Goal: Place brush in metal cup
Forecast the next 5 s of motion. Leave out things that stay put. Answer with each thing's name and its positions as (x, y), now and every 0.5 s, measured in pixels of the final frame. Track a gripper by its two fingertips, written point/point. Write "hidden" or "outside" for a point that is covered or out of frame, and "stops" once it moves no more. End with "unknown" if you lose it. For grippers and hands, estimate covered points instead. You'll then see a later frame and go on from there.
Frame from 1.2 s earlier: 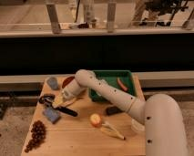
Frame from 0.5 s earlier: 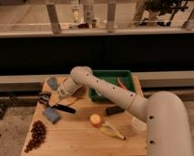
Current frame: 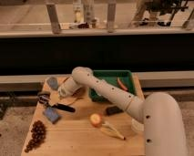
black-handled brush: (56, 104) (56, 105) (55, 105) (55, 105) (55, 105) (55, 106) (52, 110) (48, 106) stops
robot's right gripper: (53, 101)/(53, 102) (53, 102)/(52, 103) (53, 103)/(52, 103) (53, 103)/(52, 104) (54, 101)/(50, 106) (58, 99)/(49, 108) (60, 99)/(50, 109) (63, 99)/(52, 110) stops

